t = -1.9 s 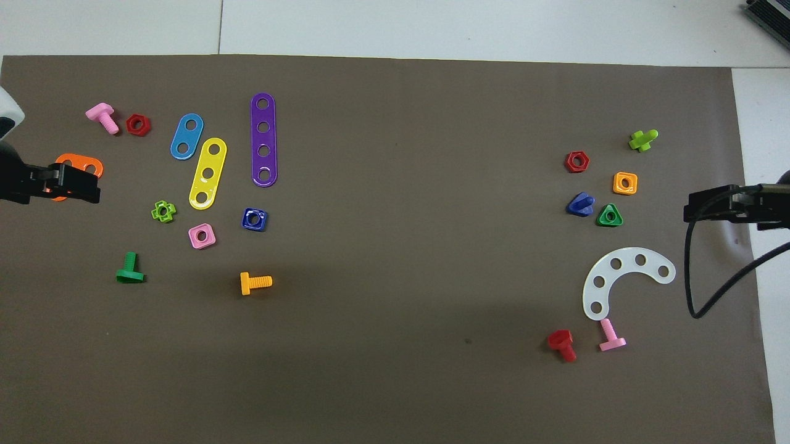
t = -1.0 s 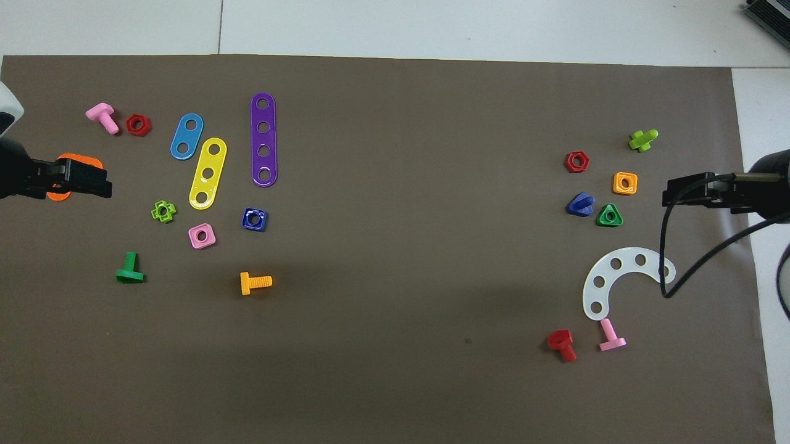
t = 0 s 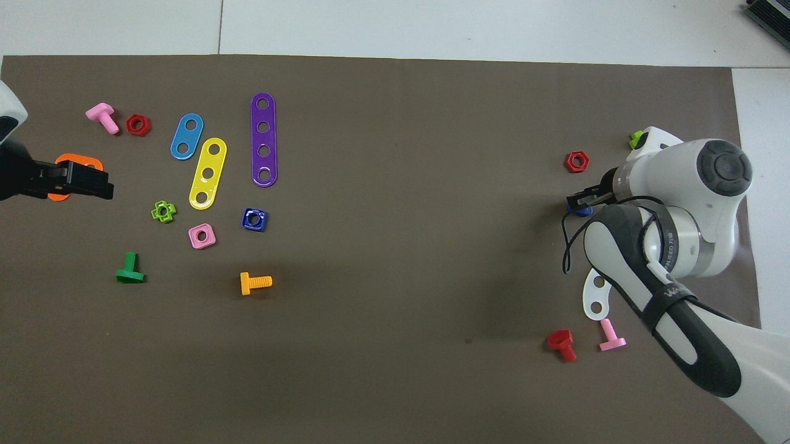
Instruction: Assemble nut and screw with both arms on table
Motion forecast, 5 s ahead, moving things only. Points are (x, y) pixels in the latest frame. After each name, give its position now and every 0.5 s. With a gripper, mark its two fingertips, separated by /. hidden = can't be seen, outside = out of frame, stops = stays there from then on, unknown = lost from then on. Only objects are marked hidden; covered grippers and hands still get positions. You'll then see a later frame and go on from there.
blue triangular-head screw: (581, 205) (581, 204) (580, 203) (578, 187) (516, 156) hidden hidden hidden (397, 181) stops
robot's left gripper: (106, 190)/(43, 190) (106, 190)/(44, 190) (107, 191)/(44, 191) (109, 192)/(47, 192) (111, 192)/(50, 192) (134, 191)/(78, 193) (176, 195)/(125, 197) (225, 201)/(180, 201) (256, 205)/(217, 201) (269, 219)/(235, 214) (268, 223)/(237, 218)
robot's right gripper: (597, 190)/(571, 200) (590, 199)/(572, 206) (587, 201)/(575, 205) (586, 194)/(578, 197) (528, 146)/(518, 146) (422, 171)/(413, 171) (402, 175)/(393, 174) (402, 181)/(394, 180) (416, 177)/(377, 169) (516, 138)/(464, 120) (672, 145)/(610, 130)

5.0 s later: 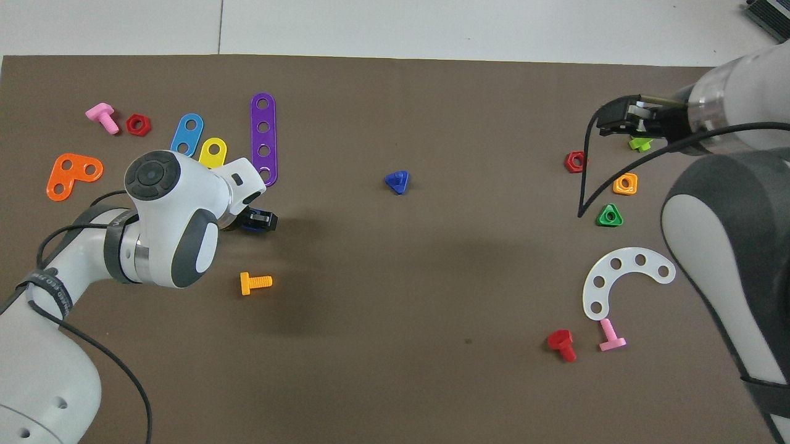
blue square nut: (254, 220) (254, 220) (254, 219) (268, 206) (321, 196) (356, 178) (374, 168) hidden hidden hidden hidden
robot's left gripper: (268, 223)/(237, 218) (264, 222)/(240, 218) (262, 219)/(242, 216) (273, 205)/(251, 203) (337, 198)/(314, 200) (376, 174)/(354, 177) (397, 172)/(374, 173) (412, 179)/(390, 179) (414, 181)/(393, 181) (407, 177)/(386, 177) (408, 179)/(387, 179)
robot's right gripper: (666, 143)/(604, 128) (752, 180)/(682, 165) (779, 213)/(706, 200) (789, 218)/(719, 202) (787, 219)/(716, 203) (787, 220)/(716, 204) (786, 220)/(716, 205) (775, 220)/(707, 205) stops

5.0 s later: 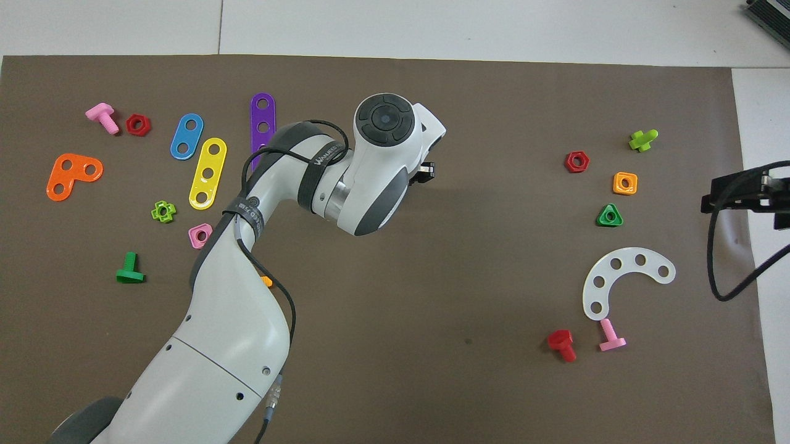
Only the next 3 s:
robot's left gripper: (408, 179)/(387, 179) (409, 179)/(388, 179) (415, 177)/(383, 177) (409, 174)/(373, 174) (319, 135)/(278, 134) (180, 158)/(136, 151) (108, 192)/(48, 187)

